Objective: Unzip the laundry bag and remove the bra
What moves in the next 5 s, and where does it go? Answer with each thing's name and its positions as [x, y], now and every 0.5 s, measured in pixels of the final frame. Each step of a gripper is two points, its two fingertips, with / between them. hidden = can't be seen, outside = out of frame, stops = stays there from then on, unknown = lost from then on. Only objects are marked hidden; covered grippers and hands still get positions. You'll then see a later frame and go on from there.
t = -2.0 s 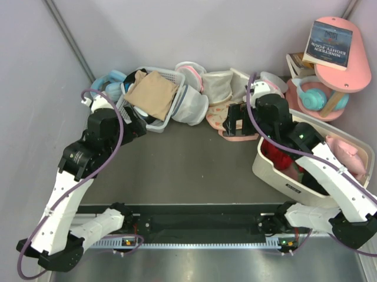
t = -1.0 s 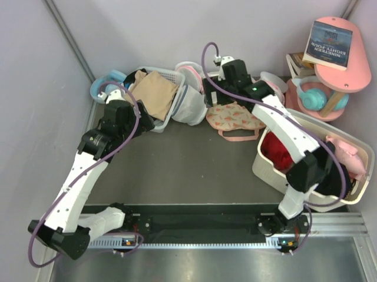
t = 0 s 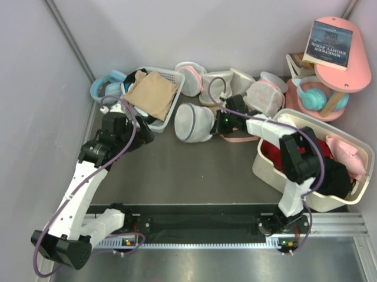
white mesh laundry bag with gray zipper: [194, 123] [186, 163] [188, 168] [188, 167] [193, 172] [196, 174] [195, 173] [197, 175] [198, 179] [196, 174] [198, 171]
robot's left gripper: [135, 144]/[154, 135] [142, 155]/[159, 146] [147, 166]/[163, 156] [154, 164]/[169, 155] [156, 165]/[171, 156] [175, 165]/[188, 160] [183, 163]/[192, 161] [191, 164]/[192, 164] [194, 169]/[195, 169] [175, 149]/[189, 148] [183, 153]/[192, 150]
robot's right gripper: [211, 133]/[211, 133] [200, 185]/[200, 185] [211, 179]/[225, 174] [197, 143]/[211, 137] [208, 167]/[212, 165] [214, 174]/[218, 172] [214, 171]/[225, 165] [202, 155]/[212, 145] [199, 164]/[201, 160] [198, 163]/[198, 162] [200, 161]/[200, 160]

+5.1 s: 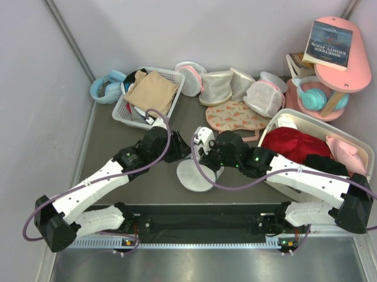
robot's left gripper: [183, 153]/[192, 150] [186, 153]/[192, 151] [189, 154]/[193, 153] [191, 155]/[191, 155] [186, 155]/[186, 155] [190, 155]/[195, 153] [191, 153]/[197, 152] [195, 153]/[197, 153] [194, 153]/[194, 153] [187, 153]/[187, 153] [181, 153]/[181, 153]

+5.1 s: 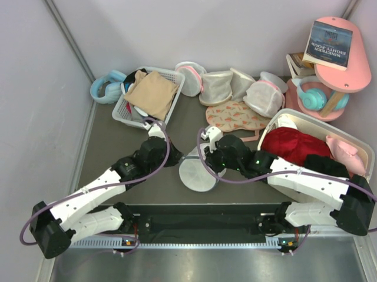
robot's left gripper: [182, 154]/[182, 154] [193, 149]/[193, 149] [194, 150]/[194, 150] [193, 150]/[193, 150] [185, 149]/[185, 149] [179, 148]/[179, 148] [189, 146]/[189, 146] [193, 149]/[193, 149] [185, 147]/[185, 147] [173, 148]/[173, 148] [176, 150]/[176, 150]
robot's right gripper: [206, 162]/[207, 161] [196, 152]/[208, 135] [198, 151]/[207, 134] [195, 157]/[196, 152] [201, 152]/[201, 152] [210, 151]/[210, 151] [204, 152]/[213, 138] [194, 155]/[200, 140] [193, 149]/[193, 149] [204, 148]/[205, 147] [205, 155]/[213, 144]

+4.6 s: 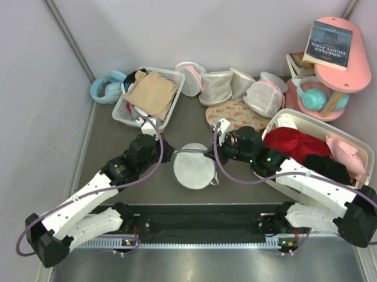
robot's left gripper: [173, 148]/[173, 148] [181, 149]/[181, 149] [185, 149]/[185, 149] [183, 148]/[183, 148] [177, 144]/[177, 144] [168, 144]/[168, 144] [174, 144]/[174, 144] [178, 144]/[178, 144] [181, 146]/[181, 146] stops
robot's right gripper: [205, 152]/[206, 152] [200, 149]/[209, 136] [188, 150]/[194, 135] [185, 152]/[186, 147] [190, 148]/[191, 148] [205, 149]/[205, 149] [208, 150]/[208, 150] [202, 152]/[208, 145] [194, 146]/[200, 136] [189, 147]/[192, 138] [190, 145]/[190, 145]

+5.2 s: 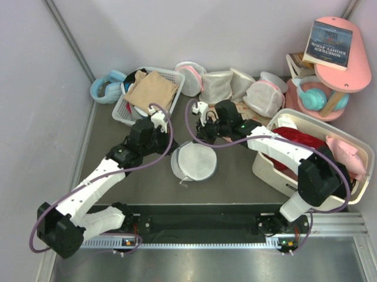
white mesh laundry bag with gray zipper: [194, 161] [190, 156] [190, 155] [186, 153] [180, 158] [177, 163] [183, 167] [184, 166] [184, 164] stops
black and white bra: hidden hidden hidden hidden hidden [187, 162] [187, 155] stops
robot's left gripper: [178, 145]/[178, 145] [170, 149]/[170, 149] [168, 152]/[168, 152] [153, 154]/[168, 147] [140, 159]/[155, 150] [135, 161]/[151, 150] [149, 155]/[163, 148] [164, 152]/[176, 148] [192, 173]/[206, 178] [192, 180]/[205, 185] [198, 186]/[204, 189]
robot's right gripper: [194, 140]/[194, 140] [203, 135]/[203, 135] [200, 134]/[200, 134] [185, 132]/[185, 132] [174, 135]/[174, 135] [163, 147]/[165, 146] [163, 145]/[168, 142] [200, 139]/[216, 133] [195, 151]/[207, 146] stops

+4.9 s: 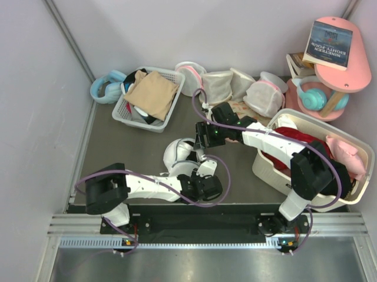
white mesh laundry bag with gray zipper: [184, 162] [183, 162] [183, 160] [182, 157] [181, 155] [180, 157] [178, 157] stops
robot's left gripper: [197, 185]/[205, 189] [200, 187]/[200, 187] [191, 166]/[191, 166] [152, 152]/[152, 152] [139, 151]/[139, 151] [124, 153]/[145, 145] [135, 151]/[155, 145] [153, 158]/[168, 152] [164, 167]/[174, 161] [172, 160]/[172, 160] [168, 156]/[168, 156]
robot's right gripper: [195, 148]/[207, 146] [195, 148]/[207, 146] [200, 148]/[202, 147] [206, 149]/[206, 149] [210, 149]/[210, 149] [210, 149]/[213, 149] [204, 136]/[217, 131] [193, 153]/[204, 147] [193, 160]/[204, 154] [197, 157]/[198, 157] [197, 148]/[197, 148]

